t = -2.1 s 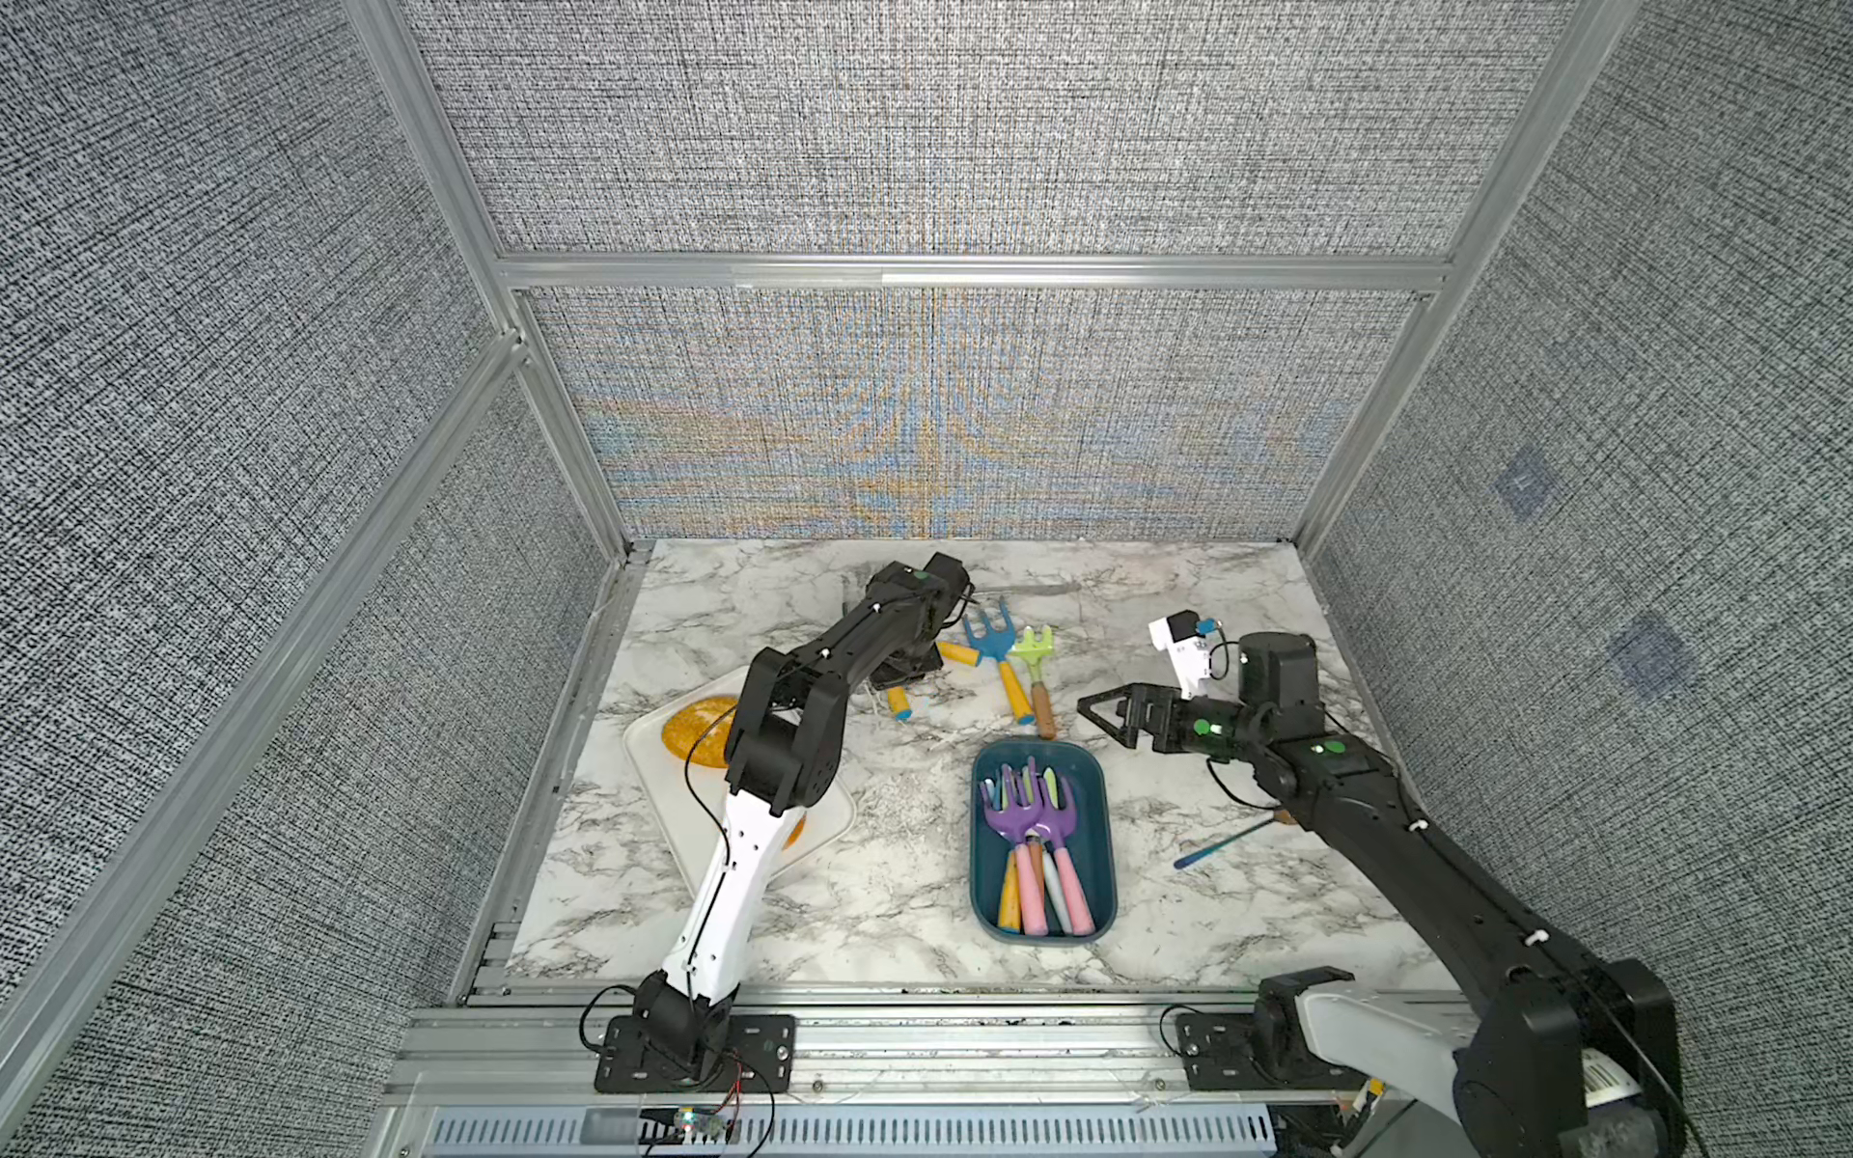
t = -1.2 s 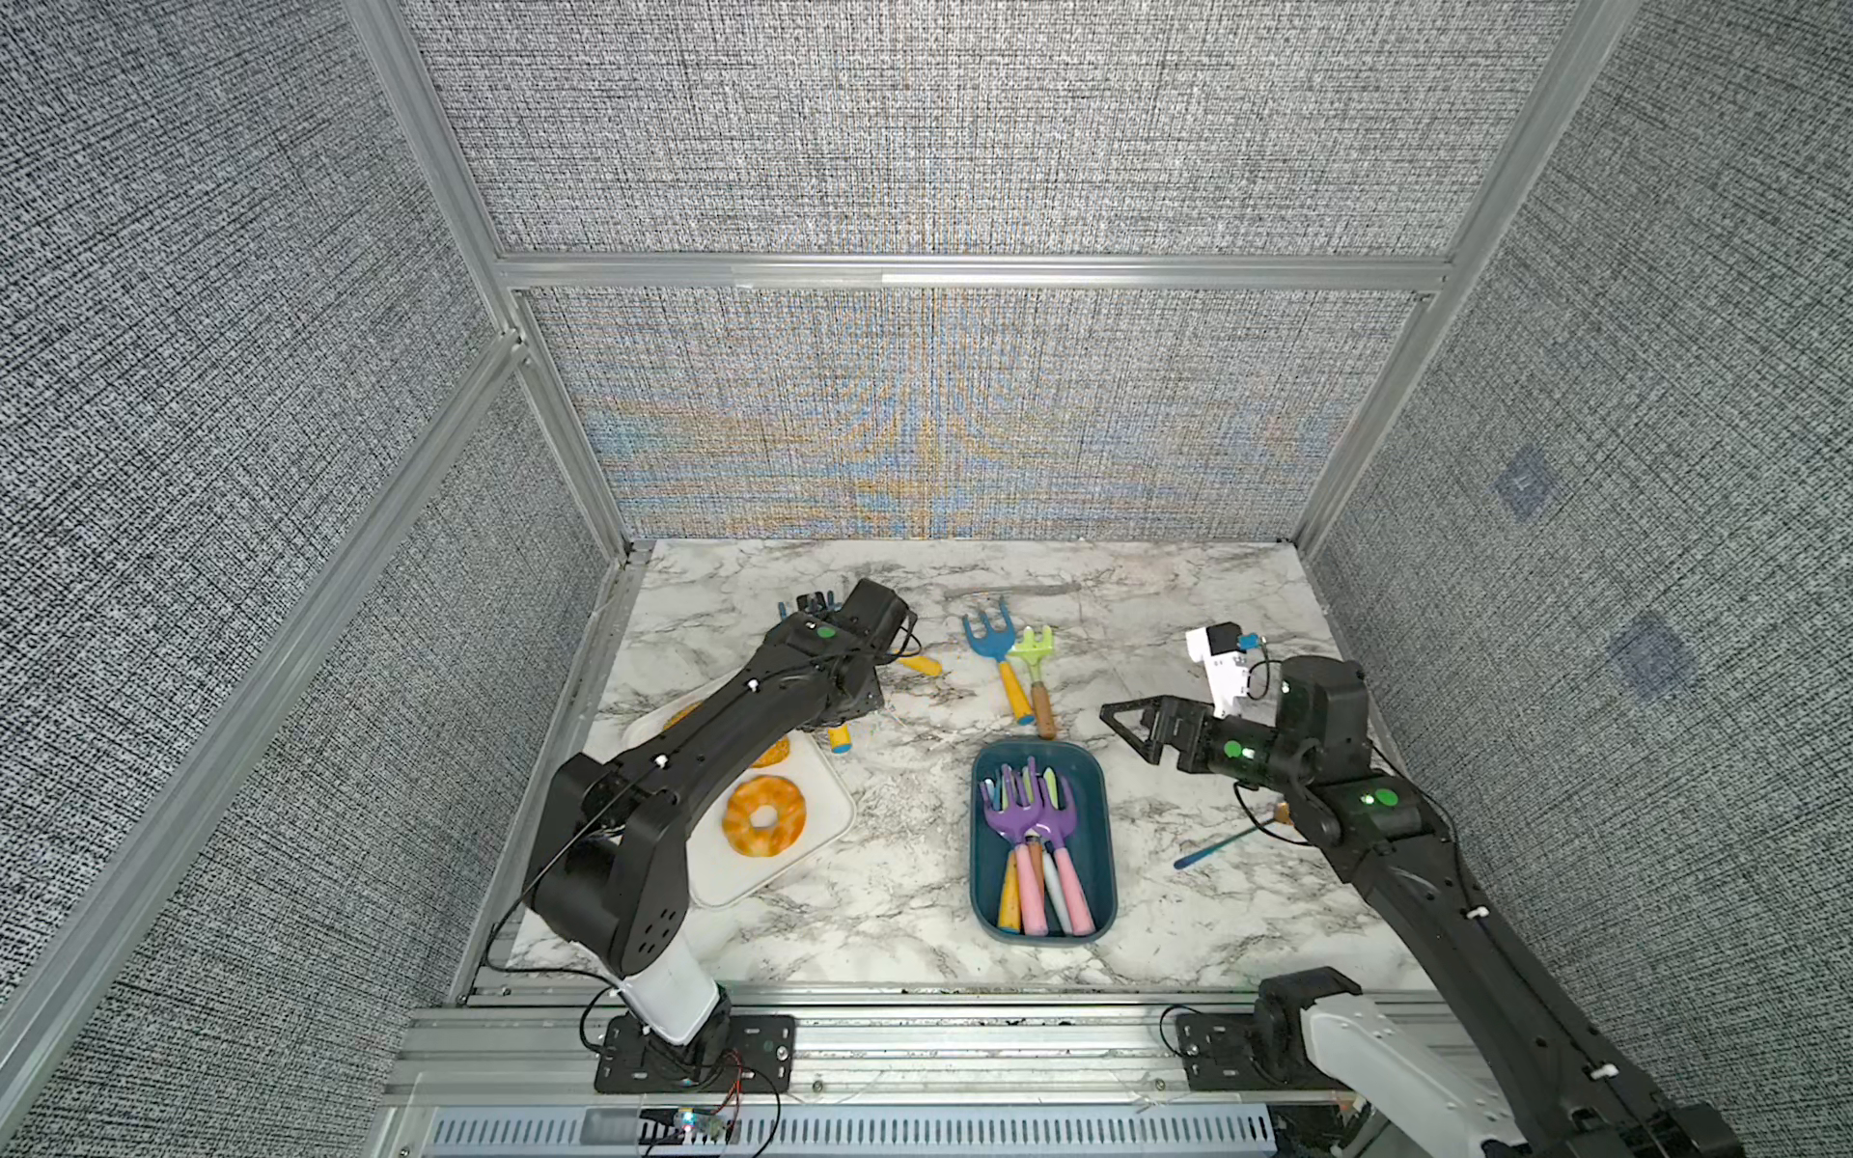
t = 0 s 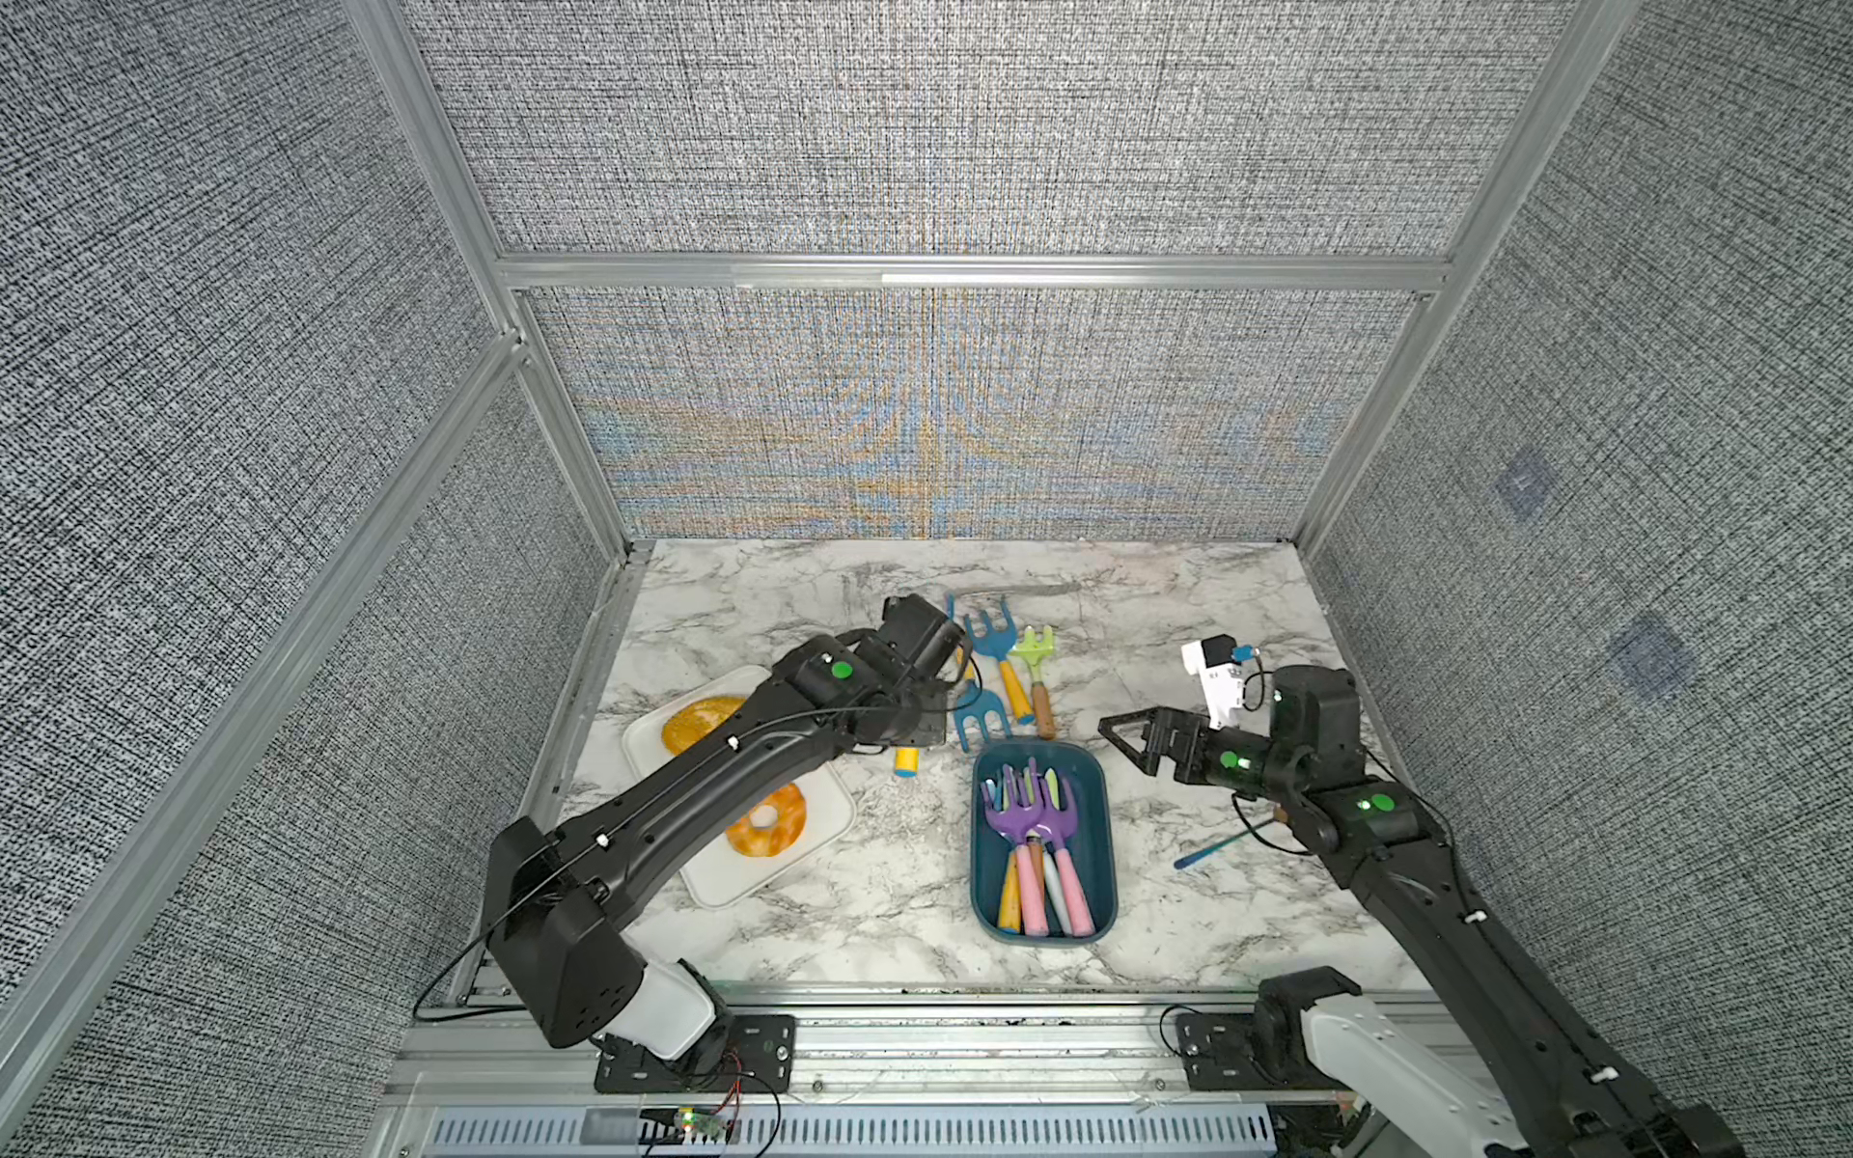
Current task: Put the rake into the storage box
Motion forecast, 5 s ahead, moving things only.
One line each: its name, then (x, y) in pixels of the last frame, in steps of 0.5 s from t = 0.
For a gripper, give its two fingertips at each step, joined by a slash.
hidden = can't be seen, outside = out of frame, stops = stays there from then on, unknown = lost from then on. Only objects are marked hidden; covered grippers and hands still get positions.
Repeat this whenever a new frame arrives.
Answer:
teal rake with yellow handle: (909, 686) (987, 789) (1047, 823) (1054, 840) stops
blue rake with yellow handle: (999, 657) (999, 657) (999, 657) (999, 657) (999, 657) (999, 657) (1000, 658) (1011, 661) (1031, 665) (1030, 797) (1026, 826)
robot's left gripper: (903, 716)/(922, 716) (976, 815)/(996, 817) (1037, 852)/(1056, 853) (1017, 862)/(1089, 861) (929, 712)/(1006, 706) (925, 694)/(983, 691) (878, 717)/(937, 711) (862, 725)/(922, 718) (840, 741)/(902, 730) (828, 758)/(890, 746) (835, 762)/(897, 750)
robot's right gripper: (1101, 725)/(1142, 731) (1122, 719)/(1174, 730) (1128, 733)/(1183, 748) (1122, 739)/(1177, 755) (1086, 683)/(1134, 698) (1024, 682)/(1062, 687) (997, 678)/(1027, 674) (1015, 673)/(1024, 672) (1027, 678)/(1041, 676) (1019, 801)/(1033, 801) (1018, 846)/(1032, 847)

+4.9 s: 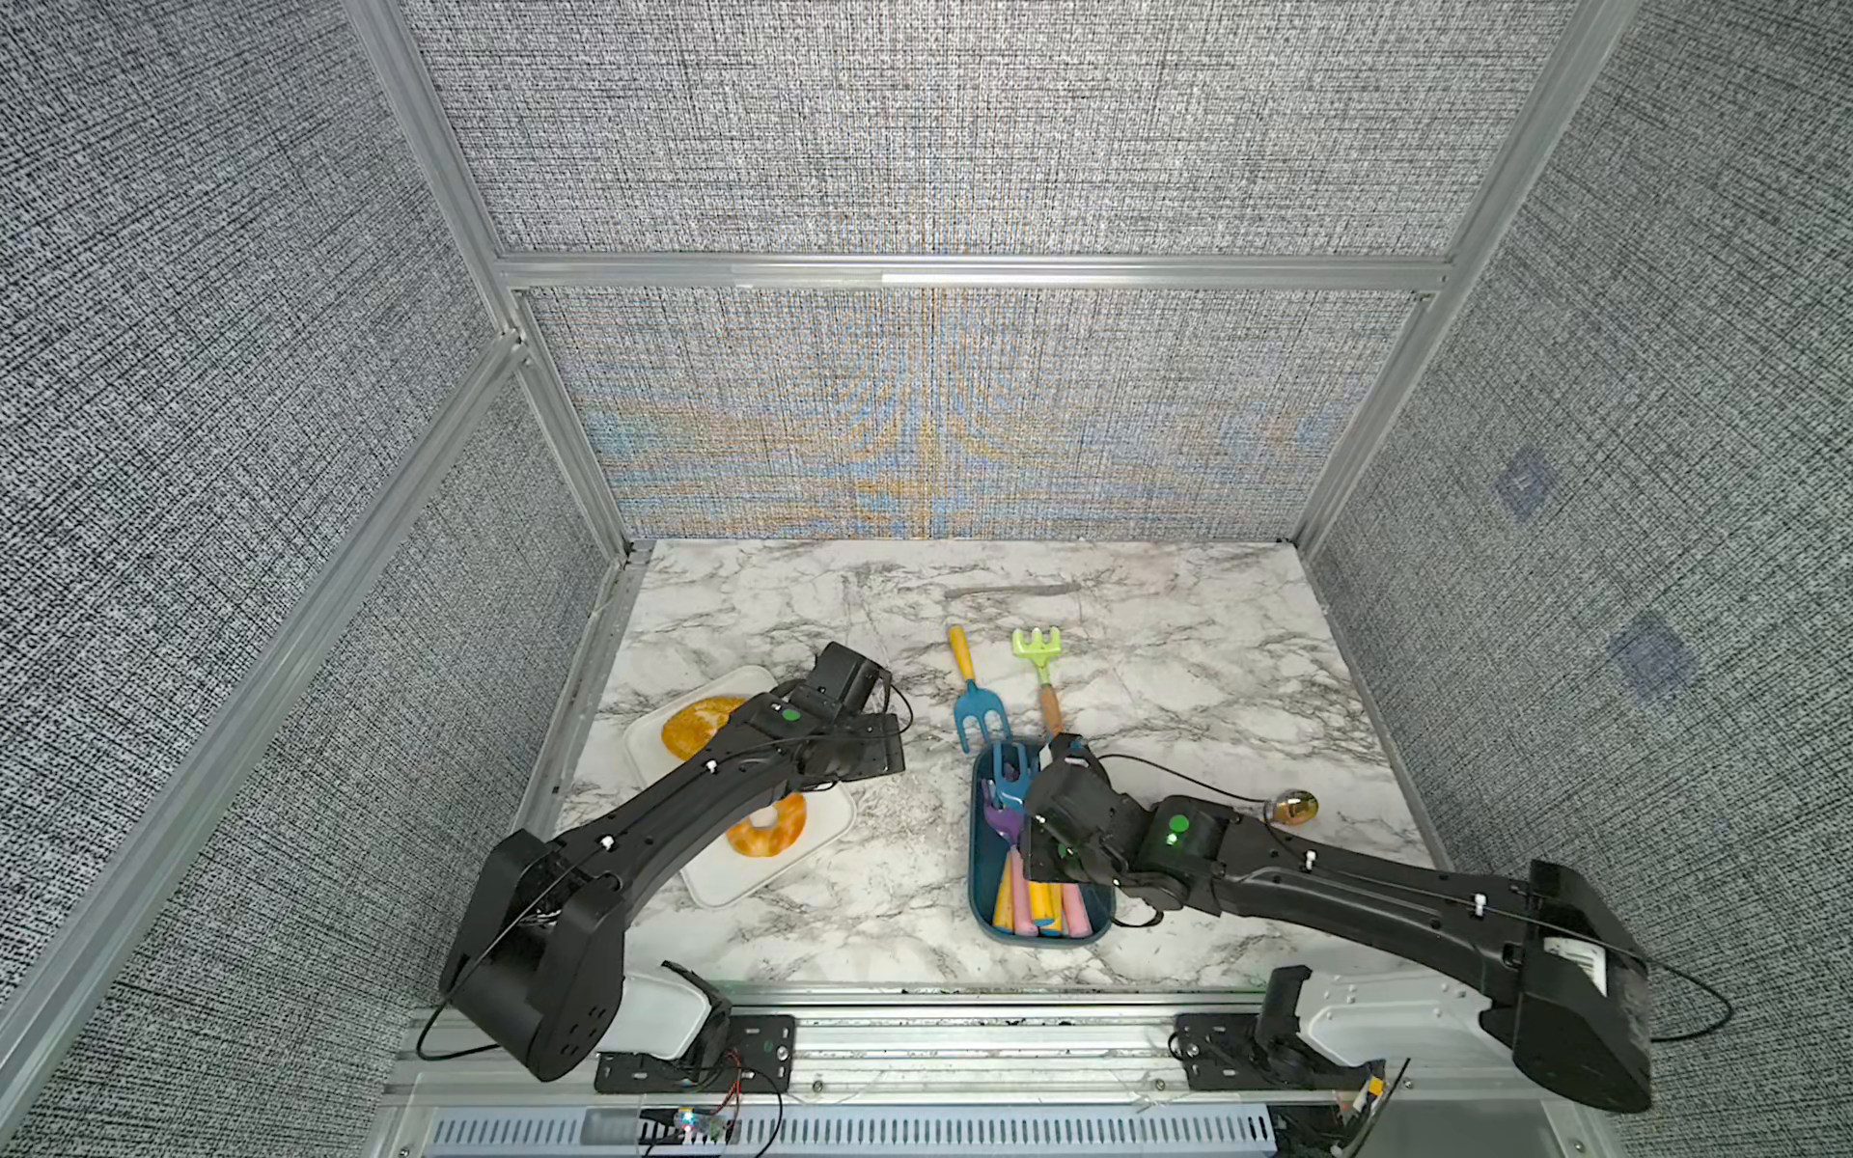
blue fork with yellow handle: (973, 692) (973, 692) (973, 692) (972, 692) (958, 689) (926, 684) (957, 720) (1009, 756) (1022, 756) (1028, 787) (1028, 811)
robot's left gripper: (834, 762)/(896, 750) (852, 735)/(914, 724) (898, 679)/(958, 672) (920, 653)/(972, 651) (946, 665)/(959, 665) (915, 634)/(930, 636) (991, 669)/(1005, 676) (1041, 703)/(1055, 714) (1022, 677)/(1065, 709) (881, 738)/(951, 742) (846, 773)/(915, 768)
robot's right gripper: (1020, 843)/(1034, 844) (1016, 856)/(1034, 857) (1003, 828)/(1055, 832) (1058, 790)/(1116, 801) (1084, 793)/(1141, 805) (1064, 754)/(1128, 765) (1051, 680)/(1096, 688) (1033, 674)/(1052, 681) (1053, 673)/(1064, 674) (1033, 708)/(1049, 694) (990, 799)/(1002, 778)

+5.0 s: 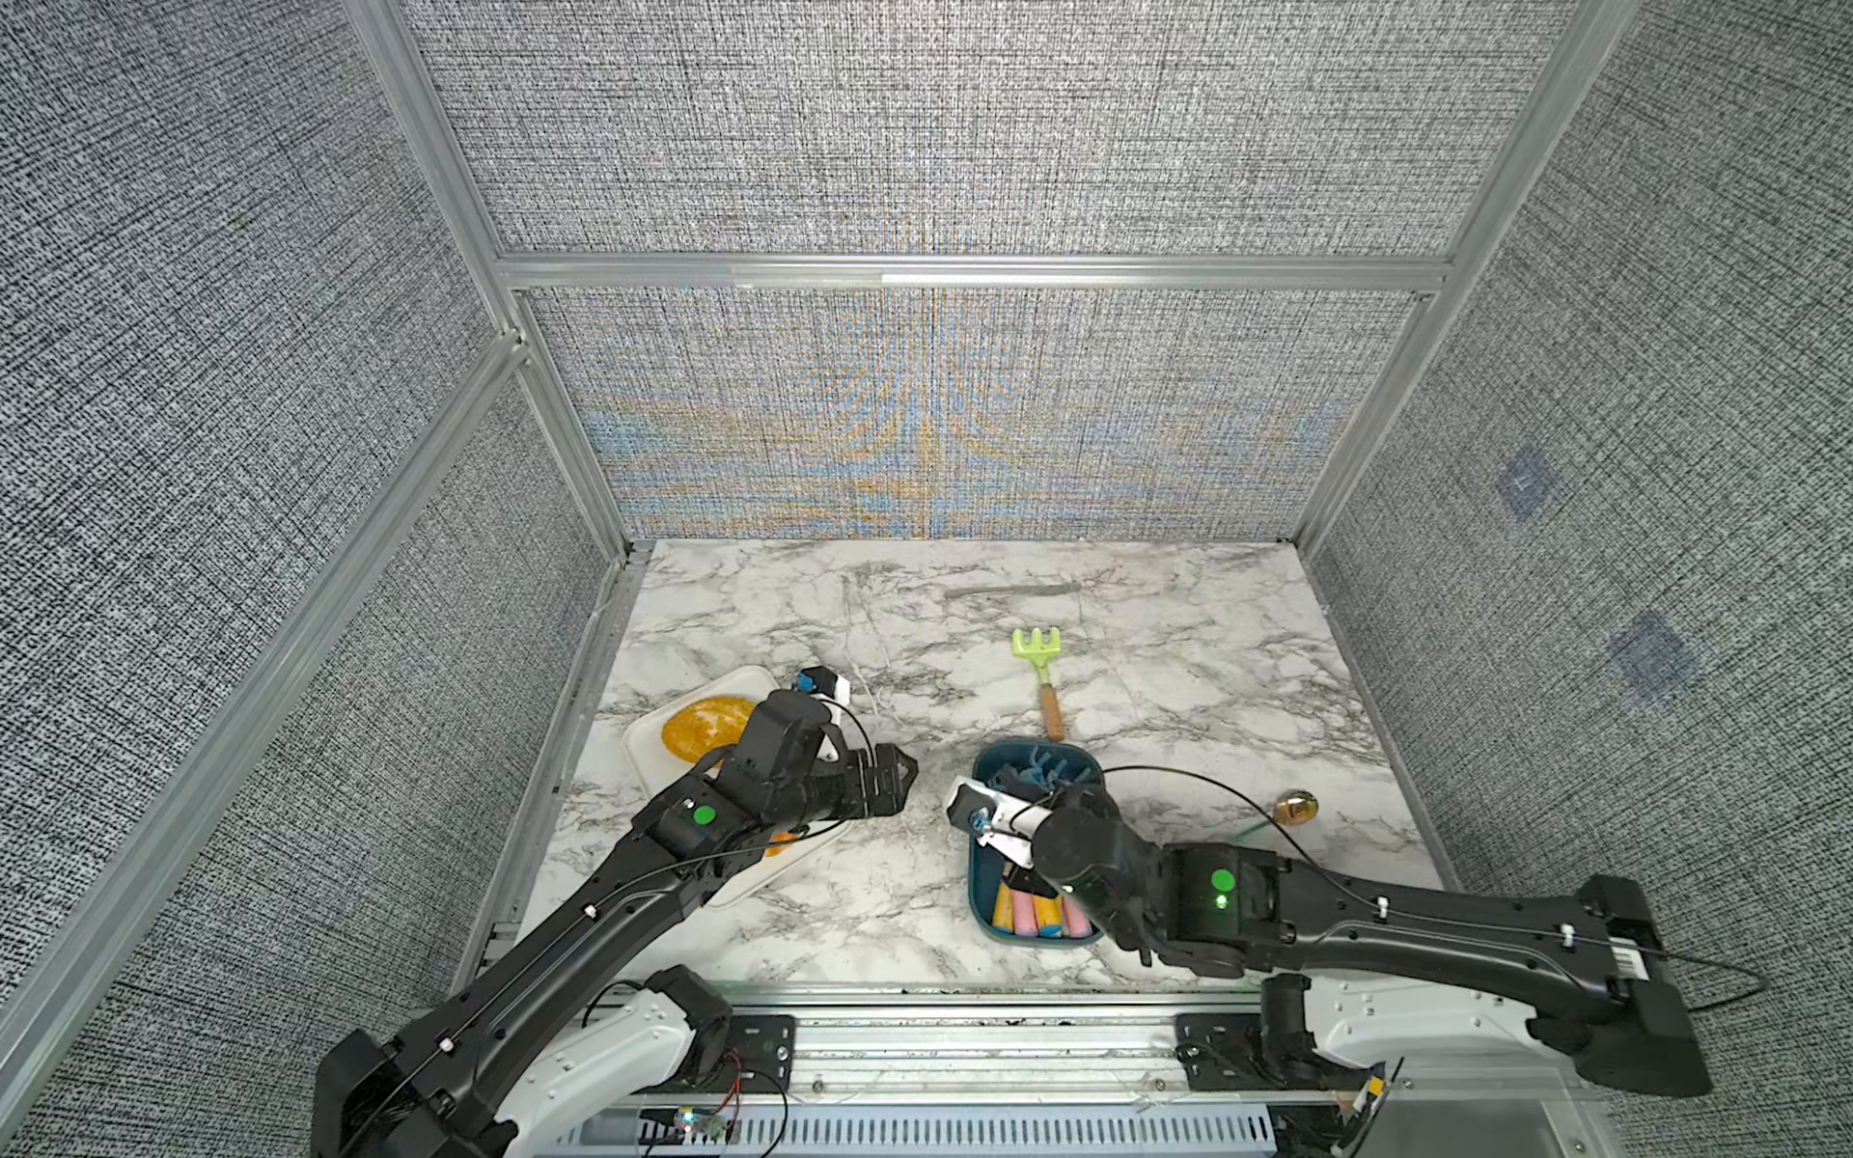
blue fork with yellow handle: (1028, 811) (1028, 837) (1018, 852) (1011, 856) (1005, 860) (1005, 860) (1013, 854) (1021, 850) stops
robot's left gripper: (846, 773)/(915, 768) (843, 785)/(912, 780) (849, 789)/(917, 782) (859, 797)/(925, 789) (883, 843)/(946, 839) (901, 881)/(956, 886) (931, 914)/(966, 922) (958, 910)/(981, 915) (968, 904)/(991, 910) (969, 902)/(998, 908) (986, 908)/(1021, 920)
robot's right gripper: (990, 799)/(1002, 778) (992, 824)/(1002, 802) (990, 846)/(1000, 819) (985, 867)/(1018, 792) (987, 867)/(1036, 788) (1040, 805)/(1095, 793) (1056, 815)/(1087, 825) (1056, 807)/(1071, 812) (1056, 771)/(1061, 772) (1046, 783)/(1058, 784) (1050, 777)/(1075, 781)

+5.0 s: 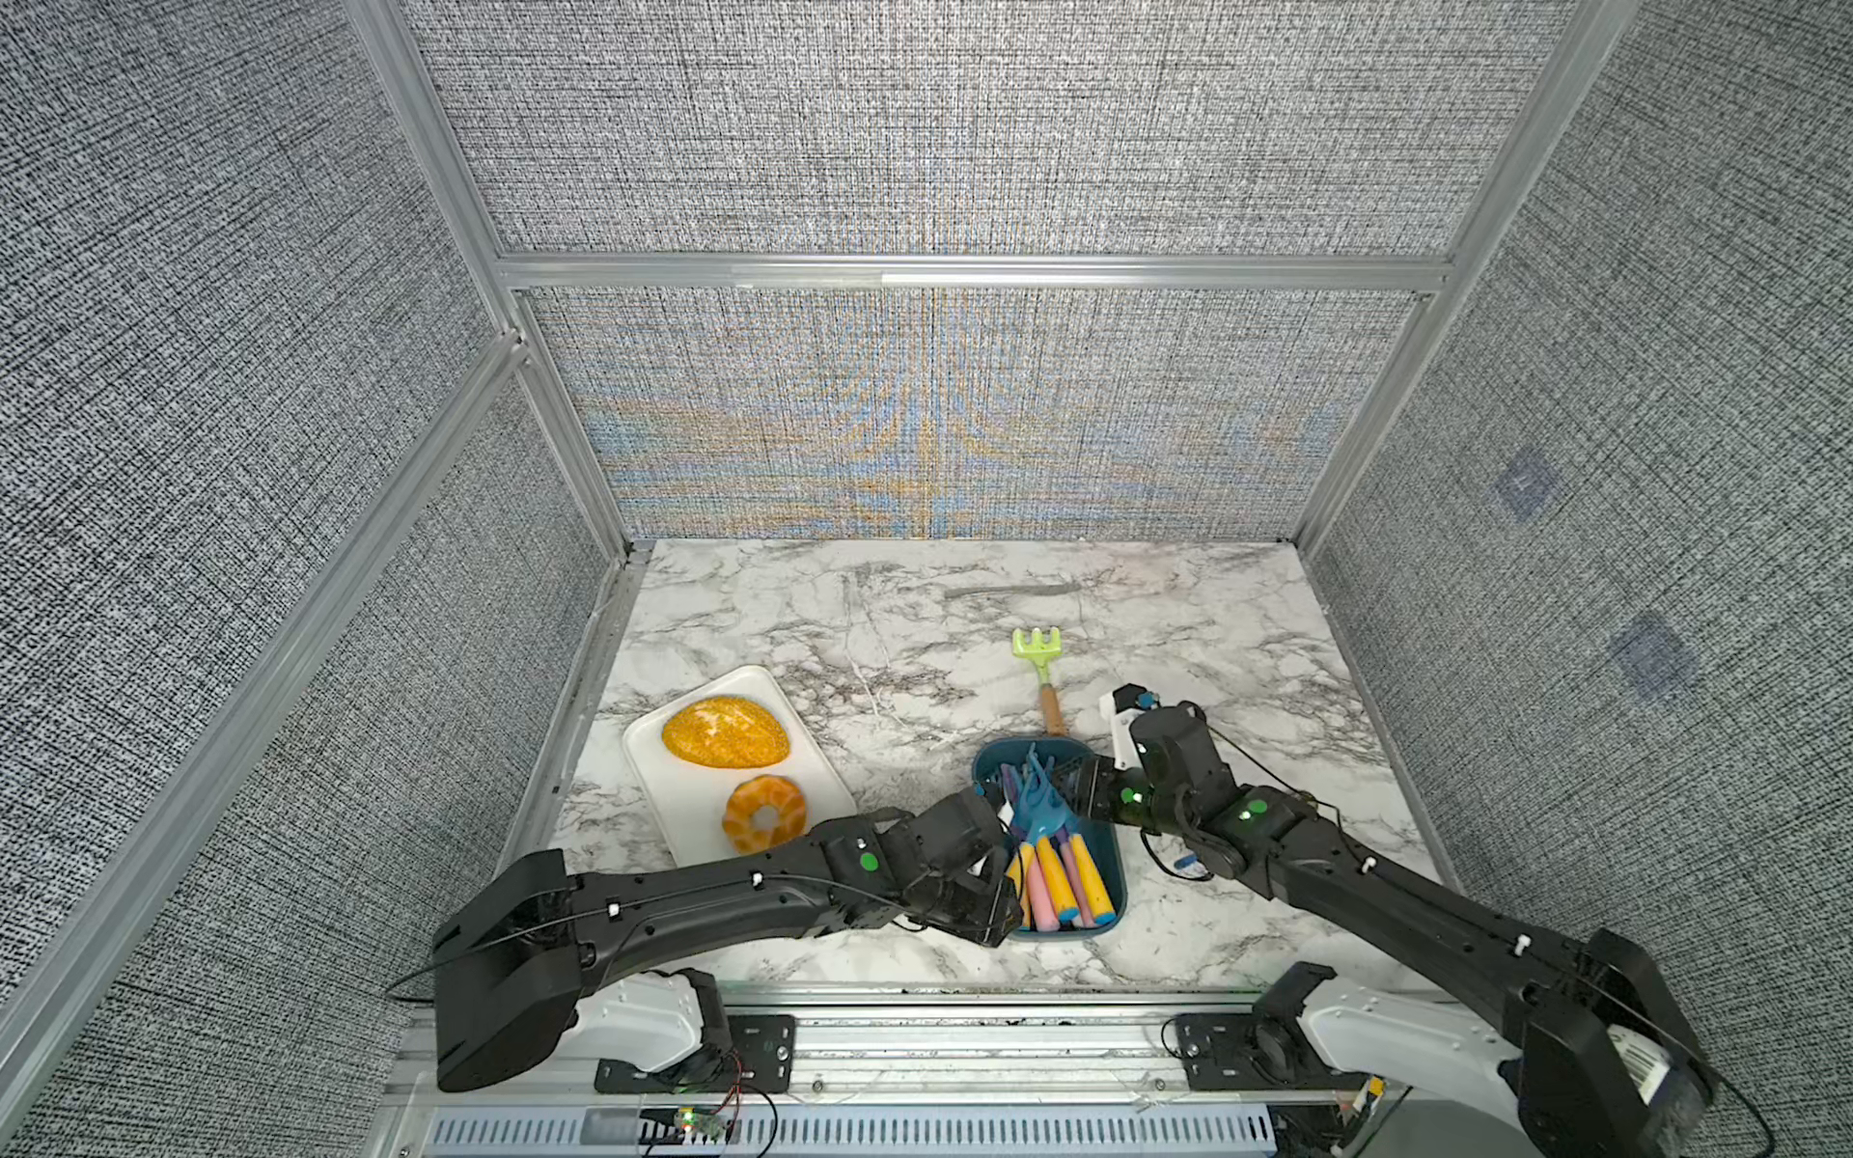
robot's left gripper: (986, 908)/(1021, 920) (980, 876)/(1020, 895) (1014, 881)/(1031, 891) (1013, 875)/(1031, 885) (1013, 864)/(1033, 870) (1012, 867)/(1032, 870) (982, 840)/(1049, 847) (864, 804)/(943, 803) (832, 792)/(907, 782) stops
robot's right gripper: (1050, 777)/(1075, 781) (1065, 770)/(1103, 777) (1090, 761)/(1130, 770) (1093, 761)/(1135, 770) (1094, 758)/(1140, 768) (1094, 763)/(1141, 773) (1084, 743)/(1145, 756) (1052, 660)/(1113, 671) (1028, 632)/(1076, 633) (1023, 672)/(1060, 669) (1056, 668)/(1060, 667)

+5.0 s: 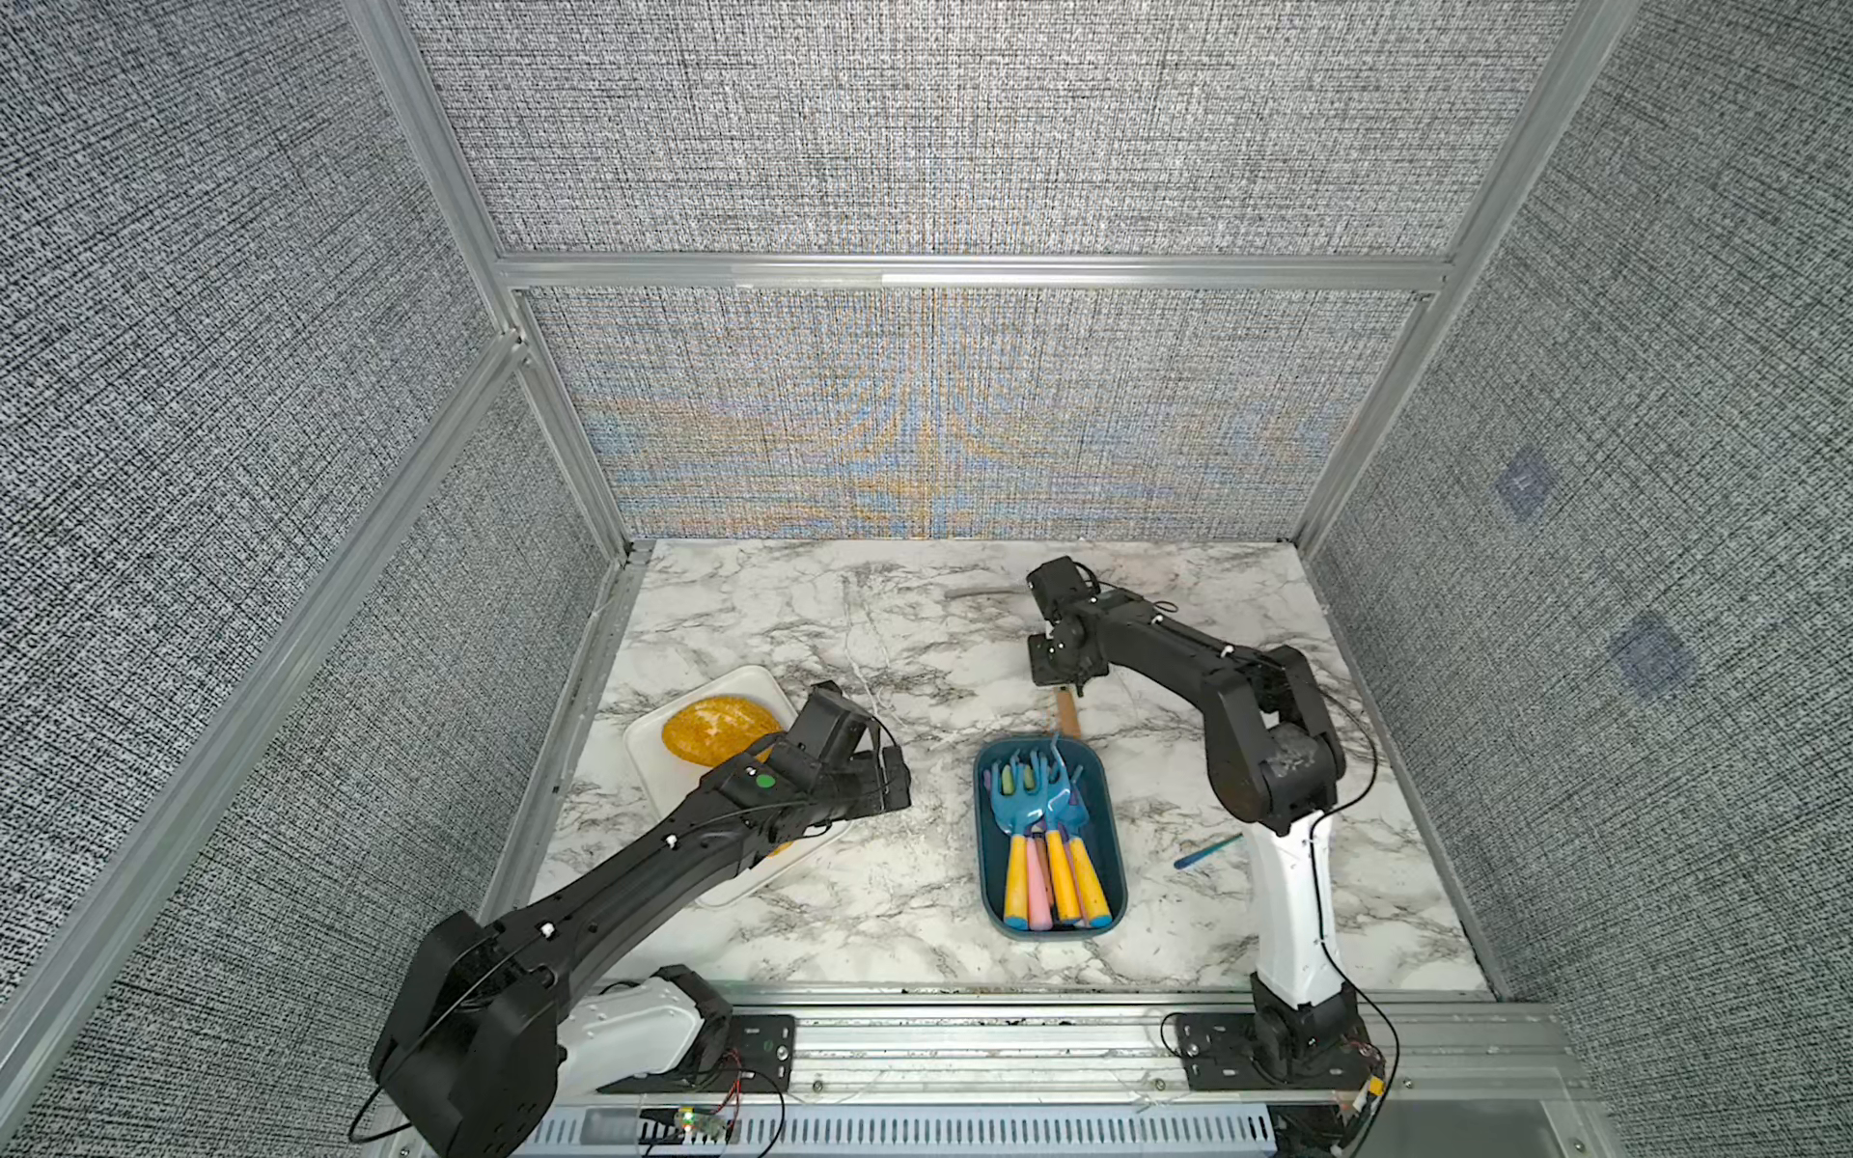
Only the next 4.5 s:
green rake with wooden handle: (1063, 683) (1092, 672) (1065, 797) (1052, 830) stops
robot's left gripper: (836, 791)/(907, 777) (825, 794)/(894, 775) (819, 812)/(888, 791) (821, 815)/(889, 795) (886, 814)/(956, 808) (923, 749)/(1000, 752) (804, 672)/(886, 665) (633, 743)/(714, 713) (639, 753)/(715, 732) (672, 713)/(744, 703)
robot's right gripper: (1056, 668)/(1060, 667) (1081, 652)/(1090, 652) (1052, 783)/(1060, 781) (1037, 808)/(1050, 807) (1016, 787)/(1060, 781) (1023, 726)/(1091, 708) (1094, 653)/(1166, 643) (1179, 677)/(1255, 679) (1207, 722)/(1282, 736) (1187, 693)/(1261, 698)

